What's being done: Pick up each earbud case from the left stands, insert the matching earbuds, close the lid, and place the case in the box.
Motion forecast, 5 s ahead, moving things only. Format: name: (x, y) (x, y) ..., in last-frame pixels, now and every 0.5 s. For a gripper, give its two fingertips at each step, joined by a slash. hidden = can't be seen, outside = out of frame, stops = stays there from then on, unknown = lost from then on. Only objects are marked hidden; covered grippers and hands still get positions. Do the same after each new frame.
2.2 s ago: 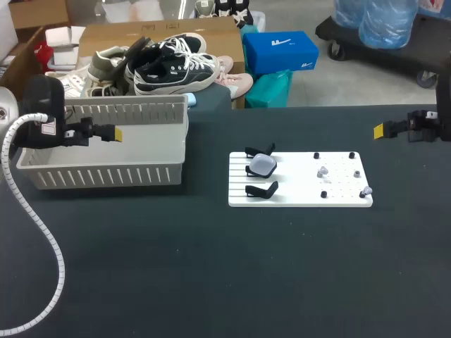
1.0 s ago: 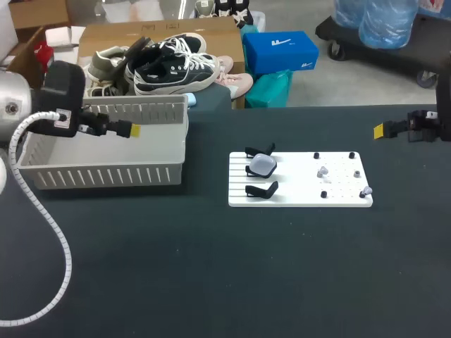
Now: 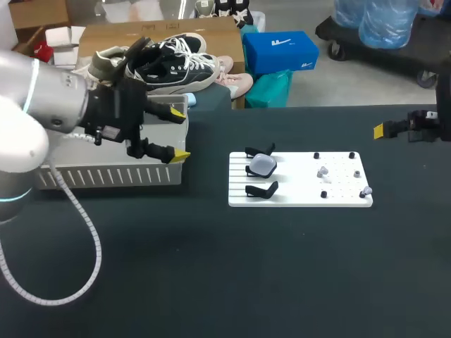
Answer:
robot's left gripper: (184, 122)/(188, 156) (216, 130)/(218, 160) (219, 129)/(220, 159) (226, 135)/(227, 166) (238, 142)/(241, 171) (253, 150)/(255, 177) (256, 154)/(258, 178) (256, 155)/(258, 179) (256, 155)/(259, 179) (257, 154)/(259, 179) (254, 154)/(256, 182)

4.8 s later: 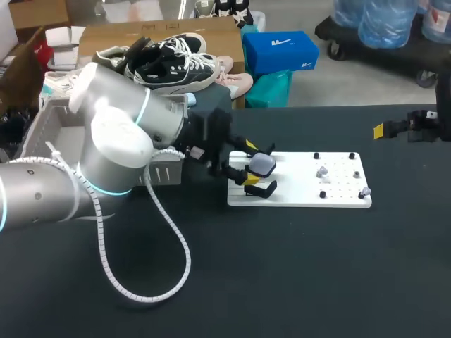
lavender earbud case: (261, 164) (261, 164) (261, 164) (261, 164) (262, 163) (262, 162) (262, 153) (264, 138) (276, 131) (288, 128) (291, 133)
robot's left gripper: (256, 154)/(257, 181) (253, 154)/(256, 182) (255, 154)/(257, 178) (256, 161)/(257, 173) (256, 163)/(257, 172) (257, 162)/(258, 169) (257, 154)/(257, 161) (257, 138)/(258, 146) (270, 131)/(272, 139) (282, 127)/(283, 135) (284, 134)/(284, 142)
robot's right gripper: (378, 134)/(409, 137) (378, 134)/(409, 137) (378, 134)/(409, 137) (378, 134)/(409, 137) (378, 134)/(409, 137) (378, 134)/(409, 137) (378, 134)/(409, 137) (370, 135)/(400, 135) (335, 141)/(364, 134) (305, 155)/(332, 145) (303, 151)/(330, 143)

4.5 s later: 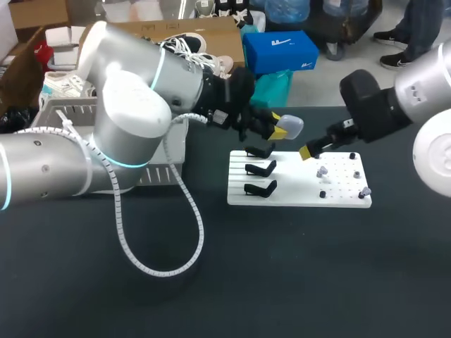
lavender earbud case: (289, 127) (291, 133) (292, 139) (290, 136) stops
robot's left gripper: (283, 127)/(284, 135) (284, 134)/(285, 142) (287, 138)/(287, 146) (286, 141)/(286, 150) (283, 139)/(283, 148) (282, 134)/(282, 143) (282, 138)/(283, 147) stops
robot's right gripper: (304, 155)/(331, 145) (303, 151)/(330, 142) (304, 146)/(331, 138) (306, 143)/(333, 135) (320, 134)/(349, 126) (343, 146)/(374, 135) (348, 152)/(380, 141) (352, 162)/(385, 150) (361, 177)/(391, 157) (371, 193)/(399, 170) (366, 211)/(393, 186)

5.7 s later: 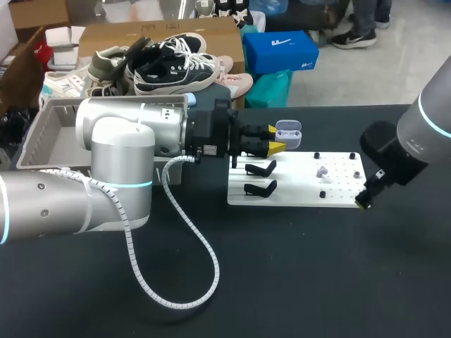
lavender earbud: hidden hidden hidden hidden hidden hidden hidden (359, 180) (368, 182) (349, 165) (330, 148)
robot's right gripper: (362, 204)/(385, 183) (363, 203)/(382, 187) (363, 202)/(376, 190) (362, 199)/(373, 189) (363, 197)/(373, 189) (364, 196)/(372, 190) (366, 195)/(371, 191) (363, 182)/(368, 178) (371, 183)/(376, 180) (340, 160)/(347, 159) (321, 145)/(329, 145)

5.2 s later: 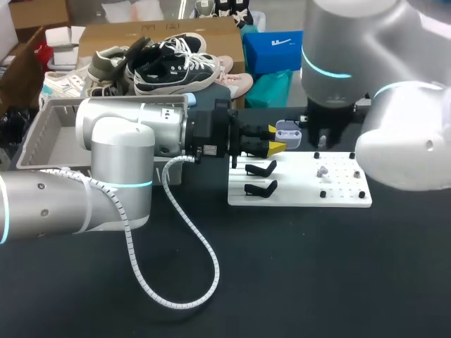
lavender earbud: (322, 142) hidden hidden hidden hidden hidden (281, 132) stops
robot's right gripper: (320, 146)/(328, 146) (321, 145)/(328, 146) (312, 132)/(319, 133) (306, 126)/(313, 129) (297, 133)/(304, 136) (290, 132)/(297, 135) (292, 132)/(299, 134) (293, 131)/(300, 134) (293, 133)/(299, 136) (290, 133)/(298, 137) (284, 129)/(300, 136)

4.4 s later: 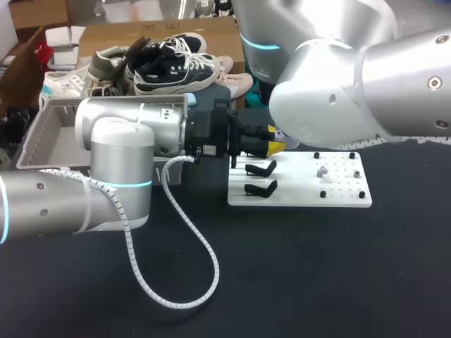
robot's right gripper: (291, 134)/(298, 136) (284, 130)/(300, 137) (287, 133)/(300, 139) (292, 138)/(303, 144) (290, 136)/(302, 141) (301, 149)/(319, 154) (312, 167)/(333, 171) (318, 171)/(335, 176) stops

